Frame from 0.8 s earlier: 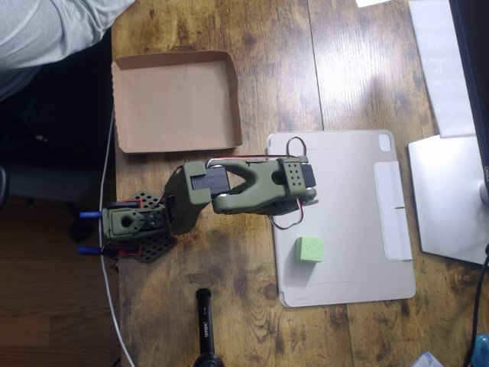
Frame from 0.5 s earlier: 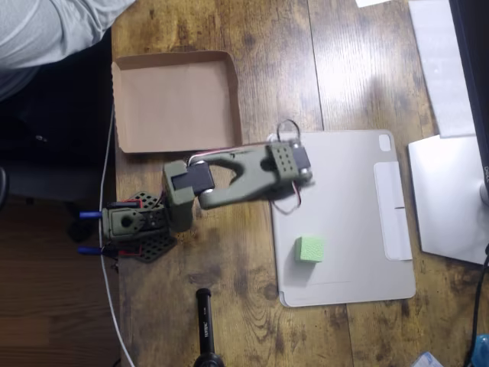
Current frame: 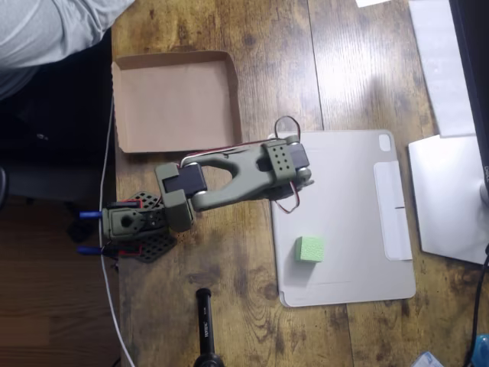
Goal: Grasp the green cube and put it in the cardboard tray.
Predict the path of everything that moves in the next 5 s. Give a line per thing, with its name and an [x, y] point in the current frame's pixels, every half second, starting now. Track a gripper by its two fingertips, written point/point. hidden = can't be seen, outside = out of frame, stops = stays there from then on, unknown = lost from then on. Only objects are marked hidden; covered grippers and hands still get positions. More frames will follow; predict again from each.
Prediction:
green cube: [309, 249] [309, 249] [309, 249] [309, 249] [309, 249] [309, 249] hidden hidden [292, 181] [217, 124] hidden
gripper: [224, 202]/[224, 202] [242, 209]/[242, 209] [287, 241]/[287, 241] [314, 251]/[314, 251] [279, 239]/[296, 242] [291, 247]/[318, 251] [288, 253]/[312, 257] [291, 254]/[300, 255] [282, 206]/[292, 206] [200, 130]/[207, 124] [178, 139]/[184, 132]

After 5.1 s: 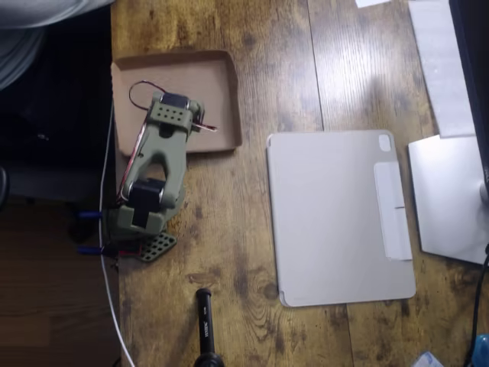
gripper: [178, 143]/[184, 136] [181, 145]/[192, 133] [182, 148]/[202, 129] [213, 137]/[234, 119] [237, 160]/[251, 152] [230, 196]/[235, 195] [222, 211]/[227, 211] [222, 212]/[227, 213] [223, 213]/[228, 214] [220, 213]/[224, 213] [219, 213]/[223, 213]

